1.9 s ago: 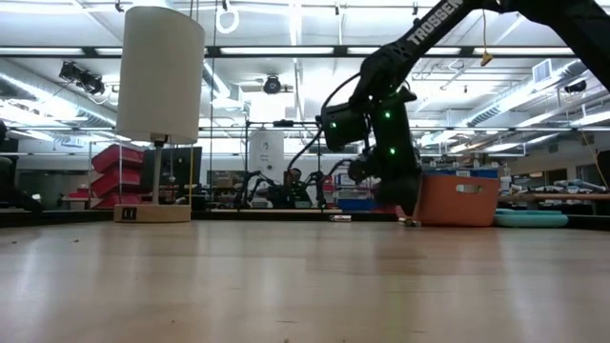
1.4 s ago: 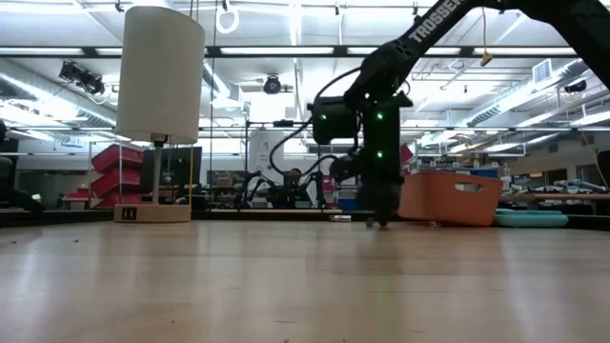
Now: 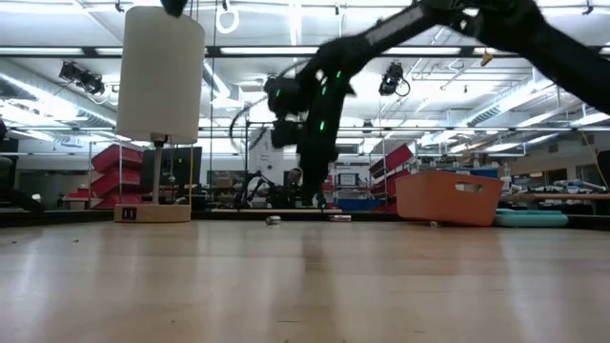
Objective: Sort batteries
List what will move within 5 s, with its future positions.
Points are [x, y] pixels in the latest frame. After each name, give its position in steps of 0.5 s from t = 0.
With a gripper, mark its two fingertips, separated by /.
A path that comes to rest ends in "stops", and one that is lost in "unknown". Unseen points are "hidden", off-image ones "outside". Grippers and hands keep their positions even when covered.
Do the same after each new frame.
silver and copper battery: [274, 220] [262, 220] [251, 219] [258, 219] [268, 219] [282, 220] [277, 220] [273, 219] [269, 219] hidden hidden
robot's left gripper: outside [222, 105]/[222, 105] [252, 190]/[252, 190] [242, 209]/[246, 209] [245, 215]/[258, 216] [279, 205]/[293, 201] [267, 218]/[282, 216] [258, 223]/[267, 224] [267, 210]/[269, 210] [157, 91]/[156, 88] outside
robot's right gripper: [305, 207]/[305, 207] [332, 124]/[332, 124] [336, 102]/[336, 102] [331, 97]/[331, 97] [331, 97]/[331, 97] [330, 95]/[330, 96] [330, 95]/[330, 95] [329, 94]/[329, 94] [335, 102]/[335, 102] [339, 105]/[339, 105] [333, 110]/[333, 110]

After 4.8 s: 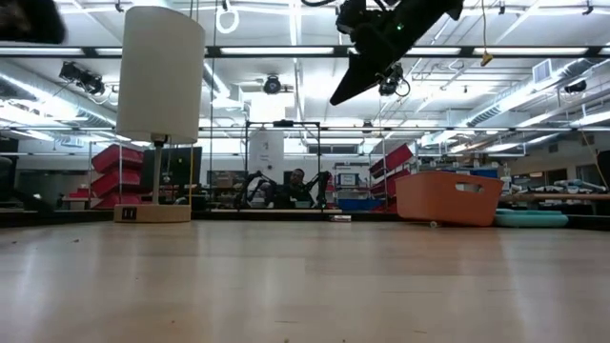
robot's left gripper: outside outside outside outside outside outside outside [118, 90]/[109, 93] [167, 47]/[167, 54] [164, 60]/[166, 67] [162, 65]/[165, 71]
robot's right gripper: [332, 102]/[332, 102] [338, 118]/[338, 118] [334, 112]/[334, 112] [332, 109]/[332, 109] [331, 108]/[331, 108] [334, 104]/[334, 104] [323, 81]/[323, 81] [316, 126]/[316, 126] [324, 155]/[324, 155] [327, 183]/[327, 183] [334, 190]/[334, 190]

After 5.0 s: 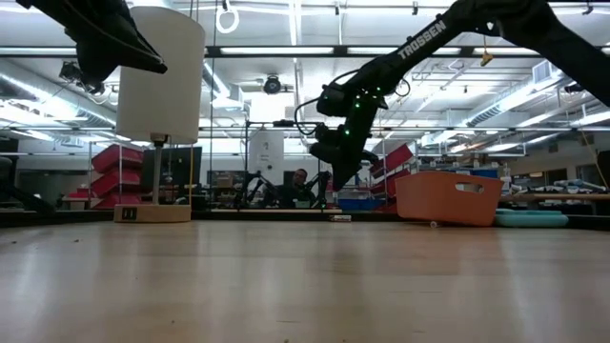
silver and black battery: [340, 218] [340, 218] [335, 217] [342, 220] [347, 222] [352, 224] [356, 225] [320, 180] [223, 78] [146, 17] [146, 21]
robot's left gripper: [162, 65]/[165, 71] [164, 63]/[167, 69] [164, 63]/[168, 69] [164, 65]/[167, 71] [162, 69]/[166, 75] [161, 72]/[164, 78] [161, 76]/[164, 81] [162, 75]/[166, 80] [179, 12]/[183, 15] outside outside
robot's right gripper: [334, 190]/[334, 190] [335, 206]/[335, 206] [333, 216]/[333, 216] [328, 213]/[328, 213] [345, 206]/[344, 206] [364, 235]/[358, 230] [364, 243]/[363, 242] [347, 213]/[346, 213] [219, 96]/[218, 97] [136, 6]/[137, 8] [141, 31]/[143, 32]

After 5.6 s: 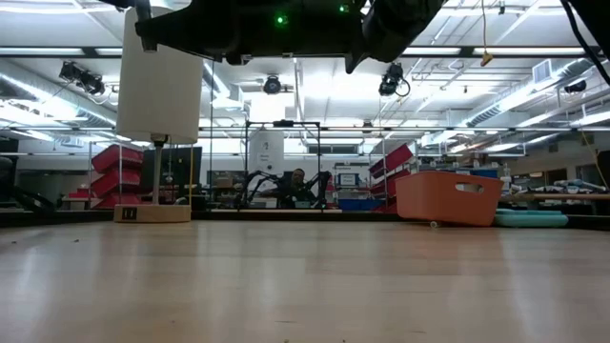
robot's left gripper: [138, 4]/[130, 5] [149, 3]/[146, 4] [166, 17]/[164, 20] [165, 19]/[163, 21] [164, 18]/[164, 19] outside outside outside outside outside outside
robot's right gripper: [141, 30]/[143, 31] [144, 33]/[146, 34] [148, 37]/[150, 37] [147, 36]/[150, 37] [144, 34]/[153, 37] [172, 80]/[183, 80] [177, 81]/[188, 83] [177, 80]/[188, 82] [183, 91]/[194, 91] [273, 71]/[278, 67] [376, 76]/[375, 79]

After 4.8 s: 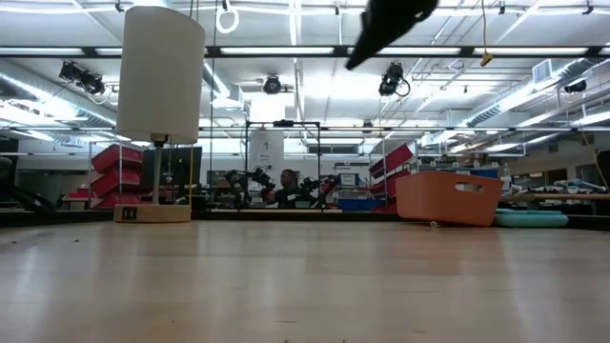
silver and black battery: [434, 224] [434, 224] [434, 224] [434, 224] [434, 224] [446, 225] [461, 228] [478, 230] [481, 230] [447, 212] [372, 158]
robot's left gripper: outside outside/[182, 2] [215, 12]/[210, 14] [214, 64]/[211, 68] [216, 64]/[213, 68] [218, 62]/[215, 65] [217, 62]/[215, 65] [215, 65]/[212, 66] [217, 63]/[214, 64] [219, 60]/[216, 60] [240, 76]/[237, 76]
robot's right gripper: [344, 68]/[343, 68] [418, 104]/[420, 105] [422, 163]/[425, 162] [418, 182]/[418, 182] [422, 182]/[422, 182] [419, 205]/[419, 205] [460, 208]/[460, 208] [480, 223]/[469, 221] [497, 242]/[484, 237] [488, 241]/[487, 240] [370, 162]/[369, 162]

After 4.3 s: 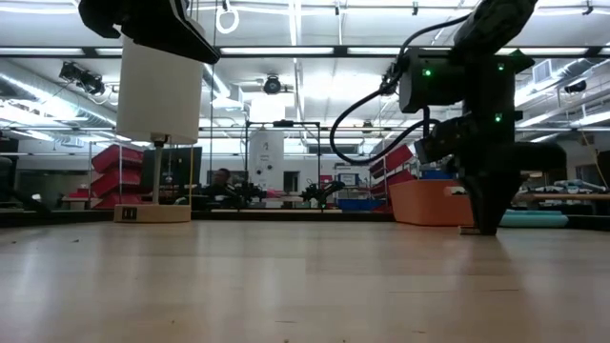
silver and black battery: [477, 230] [403, 187] [323, 82] [303, 52] [301, 48] [301, 47] hidden hidden hidden hidden hidden
robot's left gripper: [219, 60]/[216, 60] [225, 69]/[222, 69] [260, 62]/[259, 61] [287, 34]/[288, 28] [300, 41]/[302, 35] [301, 38]/[303, 33] [298, 18]/[298, 18] outside outside outside outside
robot's right gripper: [488, 240]/[486, 240] [437, 214]/[436, 213] [309, 76]/[309, 77] [303, 67]/[303, 67] [300, 58]/[300, 59] [300, 57]/[299, 57] [303, 67]/[301, 70] [326, 114]/[325, 115] [321, 107]/[320, 108] [317, 99]/[316, 101] [317, 99]/[316, 101]

